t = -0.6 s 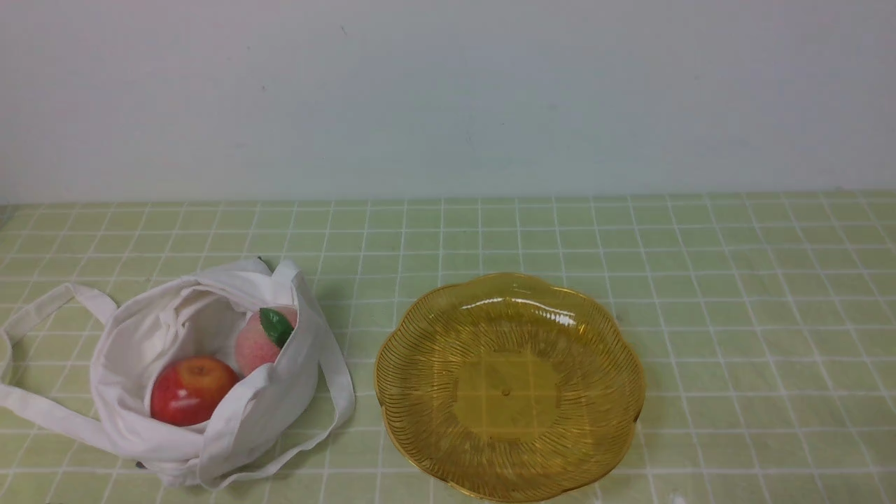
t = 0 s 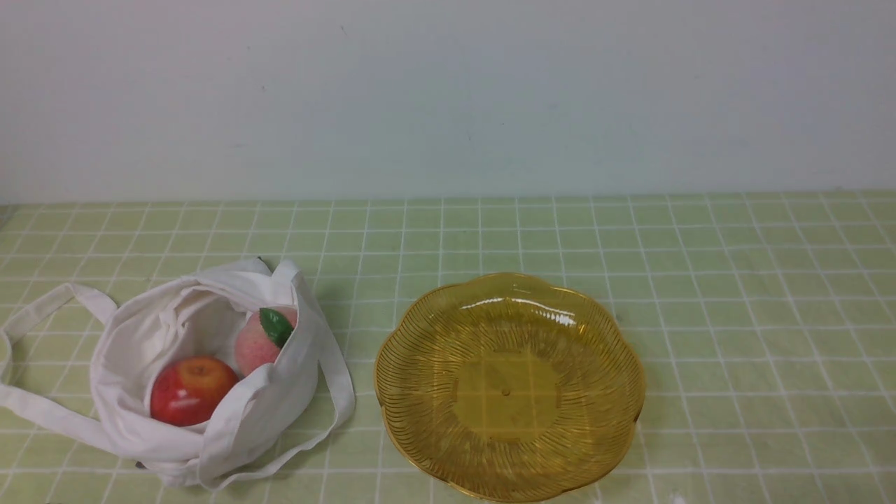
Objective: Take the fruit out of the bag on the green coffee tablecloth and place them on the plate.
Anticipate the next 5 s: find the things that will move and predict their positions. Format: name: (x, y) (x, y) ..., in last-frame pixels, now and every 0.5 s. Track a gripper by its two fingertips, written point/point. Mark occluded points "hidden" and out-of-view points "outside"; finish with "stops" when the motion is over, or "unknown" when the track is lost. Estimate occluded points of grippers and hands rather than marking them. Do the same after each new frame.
robot's left gripper: outside (21, 445)/(21, 445) outside (159, 325)/(159, 325) (210, 320)/(217, 321) (213, 310)/(264, 316) (252, 327)/(302, 330) (231, 293)/(283, 303) (173, 371)/(224, 381) (175, 367)/(223, 382) (168, 370)/(232, 392)

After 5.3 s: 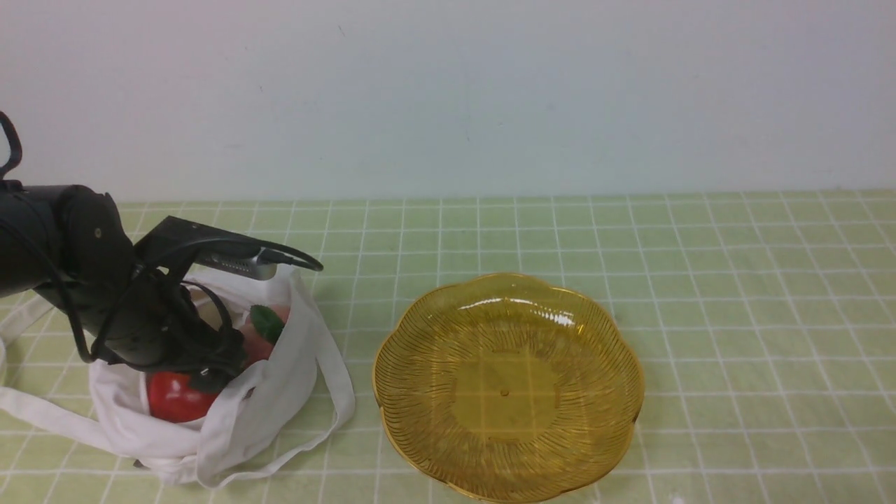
red apple: (188, 388) (175, 374) (301, 308) (411, 361) (473, 405) (479, 413) stops
robot's left gripper: (172, 370)/(231, 388) (149, 345)/(213, 363) (257, 273)/(320, 301) (435, 332)/(491, 361) (430, 301)/(496, 335) (357, 150)/(358, 150) outside outside outside stops

